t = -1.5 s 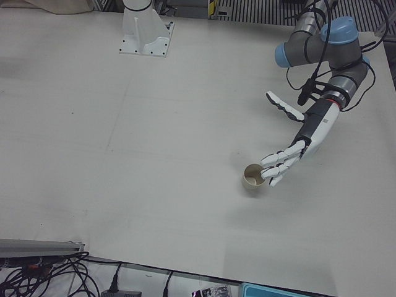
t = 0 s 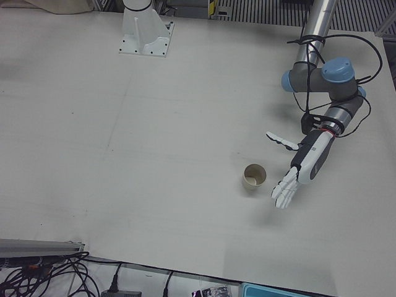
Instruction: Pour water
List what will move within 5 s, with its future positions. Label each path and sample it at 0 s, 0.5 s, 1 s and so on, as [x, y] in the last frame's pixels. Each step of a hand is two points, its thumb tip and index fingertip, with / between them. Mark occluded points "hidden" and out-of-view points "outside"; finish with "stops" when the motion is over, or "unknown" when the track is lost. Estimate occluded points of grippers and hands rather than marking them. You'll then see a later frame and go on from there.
beige cup: [254, 176] [254, 176] [254, 176] [251, 176] [248, 175] [247, 174] [245, 174] [242, 174] [224, 166] [200, 160] [187, 160]
white five-fingered robot hand: [267, 134]/[272, 196] [262, 140]/[265, 201] [257, 147]/[259, 206] [250, 148]/[249, 206] [244, 149]/[241, 202] [242, 149]/[237, 190] [240, 150]/[233, 181] [235, 155]/[231, 181] [214, 151]/[211, 174] [189, 148]/[185, 169] [175, 148]/[171, 170]

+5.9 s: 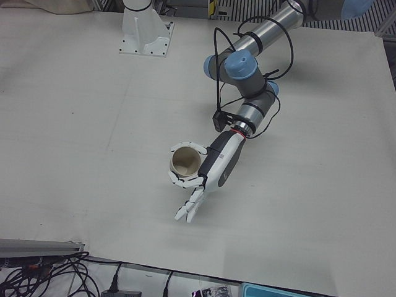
beige cup: [186, 161] [181, 163] [178, 165] [180, 166] [182, 168] [184, 170] [186, 172] [184, 172] [152, 159] [107, 130] [64, 102]
white five-fingered robot hand: [171, 150]/[170, 173] [166, 151]/[164, 174] [163, 152]/[162, 176] [165, 154]/[164, 177] [167, 156]/[166, 179] [170, 158]/[168, 181] [171, 160]/[170, 182] [170, 160]/[168, 181] [141, 147]/[135, 168] [103, 122]/[90, 138] [67, 97]/[47, 108]

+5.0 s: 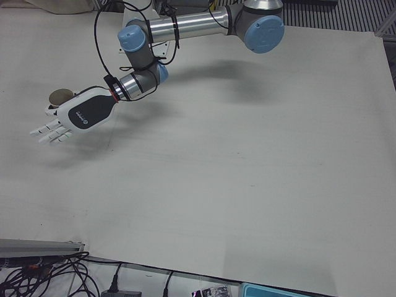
beige cup: [64, 102] [59, 103] [54, 105] [50, 106] [45, 105] [41, 104] [45, 107] [79, 129] [113, 151] [149, 166] [188, 173]
white five-fingered robot hand: [67, 97]/[47, 108] [62, 99]/[43, 110] [58, 100]/[38, 112] [53, 101]/[33, 114] [49, 100]/[28, 112] [44, 99]/[23, 111] [48, 102]/[26, 115] [80, 121]/[61, 136] [113, 139]/[96, 157] [148, 153]/[133, 173] [185, 159]/[172, 180]

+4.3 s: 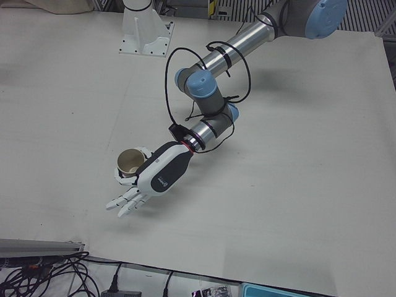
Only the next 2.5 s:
beige cup: [132, 163] [171, 170] [206, 175] [234, 176] [242, 178] [242, 179]
white five-fingered robot hand: [132, 150]/[116, 170] [169, 156]/[156, 177] [203, 161]/[191, 182] [230, 163]/[221, 184] [237, 160]/[229, 192] [237, 155]/[229, 202]

